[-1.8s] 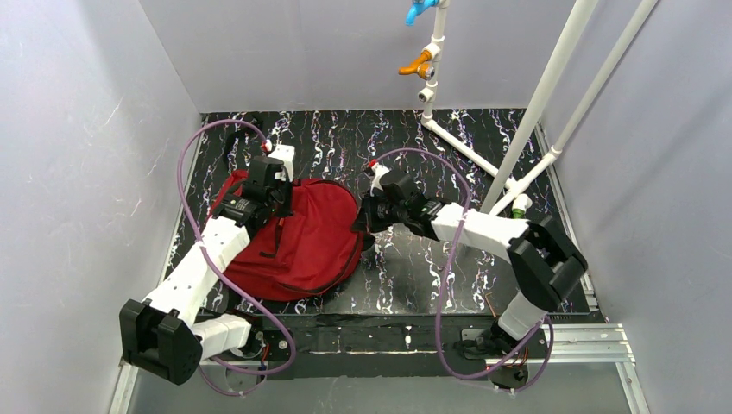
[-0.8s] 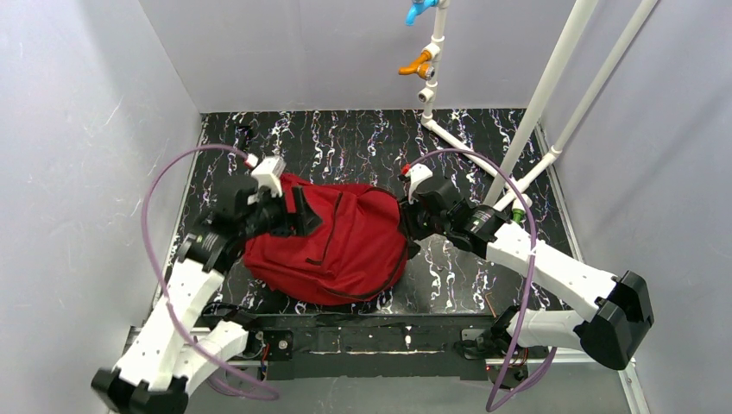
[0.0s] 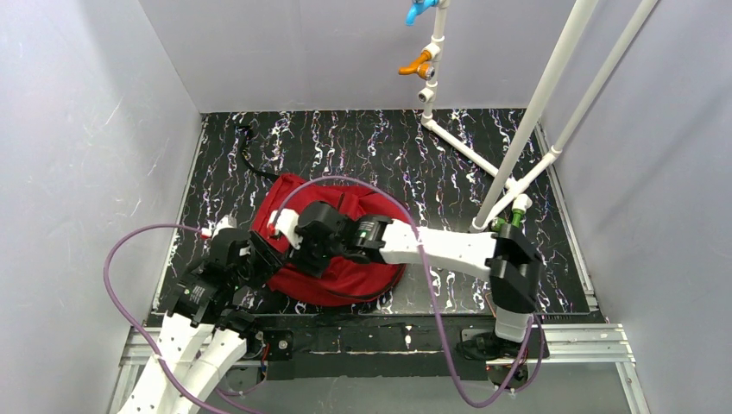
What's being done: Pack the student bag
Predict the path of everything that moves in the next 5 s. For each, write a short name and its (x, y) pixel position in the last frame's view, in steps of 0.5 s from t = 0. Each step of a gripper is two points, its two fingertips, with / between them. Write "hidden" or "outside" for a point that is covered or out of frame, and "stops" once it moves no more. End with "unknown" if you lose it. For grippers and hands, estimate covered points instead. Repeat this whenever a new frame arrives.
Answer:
left gripper: (278, 270)/(285, 260) (283, 273)/(290, 263) (288, 275)/(295, 267) (298, 277)/(304, 267) (299, 274)/(307, 266) (301, 272)/(309, 264) (306, 271)/(313, 265) (310, 273)/(316, 267) (313, 273)/(320, 267) stops
right gripper: (291, 261)/(300, 268) (294, 260)/(304, 267) (298, 260)/(307, 266) (307, 255)/(316, 262) (313, 257)/(322, 262) (319, 258)/(327, 262) (320, 255)/(328, 258) (325, 226)/(333, 230) (329, 223)/(337, 227) (331, 244)/(339, 247) (332, 258)/(341, 262)

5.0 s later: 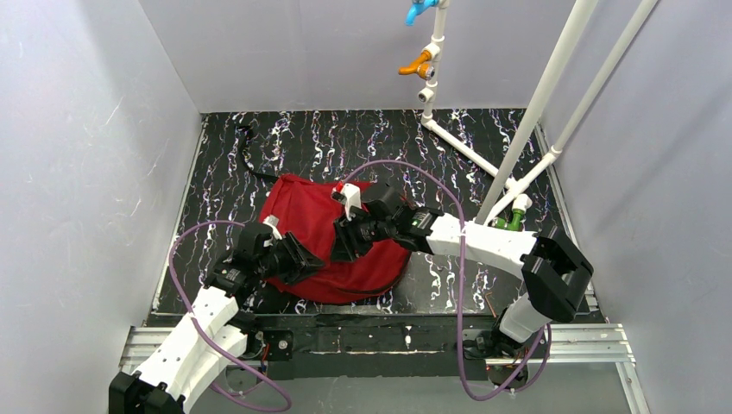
right gripper: (332, 258)/(341, 262) (333, 258)/(342, 261) (335, 257)/(344, 261) (335, 257)/(343, 261) (334, 257)/(342, 261) (330, 258)/(339, 262) (326, 258)/(337, 262) (333, 265)/(342, 268) (340, 272)/(349, 274) (343, 272)/(351, 275) (346, 269)/(355, 272)

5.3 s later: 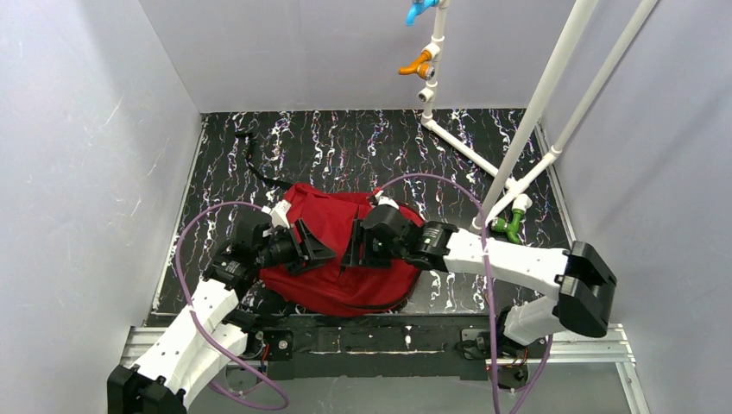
left gripper: (326, 264)/(336, 255) (328, 266)/(338, 257) (332, 269)/(341, 260) (339, 271)/(346, 264) (343, 274)/(347, 269) (344, 273)/(349, 268) (347, 271)/(352, 267) (348, 276)/(352, 271) (347, 278)/(350, 273) (341, 275)/(345, 270) (336, 275)/(342, 270)
right gripper: (342, 263)/(351, 268) (343, 267)/(352, 272) (345, 270)/(353, 274) (348, 268)/(355, 274) (350, 268)/(356, 273) (351, 269)/(357, 274) (353, 269)/(359, 274) (355, 270)/(360, 276) stops

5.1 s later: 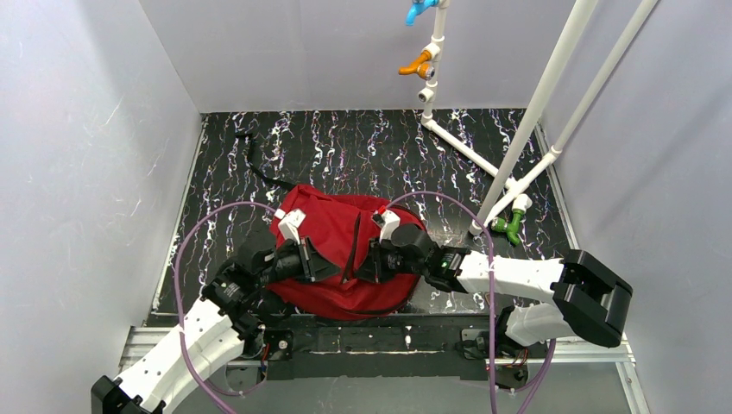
red backpack: (345, 253) (345, 253) (345, 253) (345, 253) (345, 253) (345, 253) (345, 253) (344, 244) (342, 235) (338, 238) (334, 242)
left gripper: (336, 276)/(342, 271) (339, 280)/(344, 274) (341, 284)/(346, 278) (326, 283)/(333, 275) (325, 284)/(332, 275) (323, 285)/(331, 275) (321, 285)/(328, 276) (324, 288)/(334, 278) (327, 291)/(339, 281) (323, 284)/(333, 274) (319, 275)/(326, 267)
right gripper: (353, 274)/(360, 280) (355, 276)/(362, 281) (356, 278)/(364, 282) (343, 276)/(351, 274) (339, 276)/(347, 278) (336, 276)/(344, 281) (331, 273)/(338, 280) (326, 253)/(333, 258) (322, 232)/(327, 237) (321, 220)/(327, 224) (321, 207)/(327, 212)

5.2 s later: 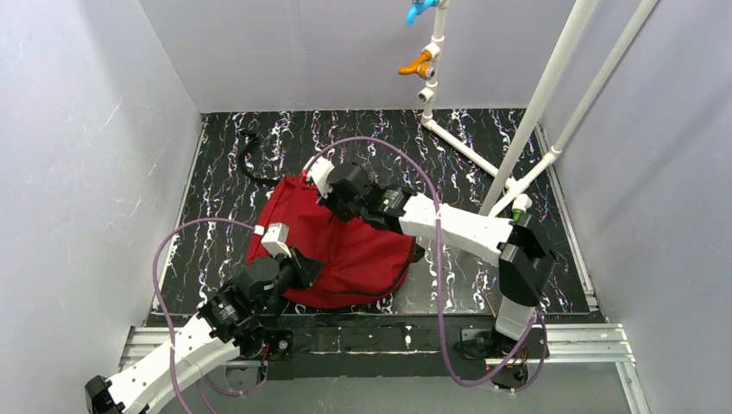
red backpack: (333, 244) (330, 244) (329, 246) (329, 246) (330, 247) (331, 247) (331, 247) (329, 244) (307, 245) (281, 246) (270, 247)
left gripper: (318, 272)/(324, 264) (315, 274)/(321, 266) (315, 275)/(321, 267) (316, 276)/(322, 269) (319, 278)/(326, 271) (325, 279)/(336, 267) (339, 244)/(346, 233) (331, 215)/(337, 209) (292, 216)/(299, 210) (253, 211)/(260, 204) (243, 182)/(254, 165)
right gripper: (321, 204)/(327, 208) (326, 187)/(333, 191) (327, 166)/(335, 172) (339, 174)/(350, 178) (345, 188)/(354, 191) (352, 199)/(360, 201) (379, 212)/(389, 212) (392, 234)/(404, 236) (380, 234)/(390, 238) (338, 221)/(353, 226) (359, 196)/(373, 195)

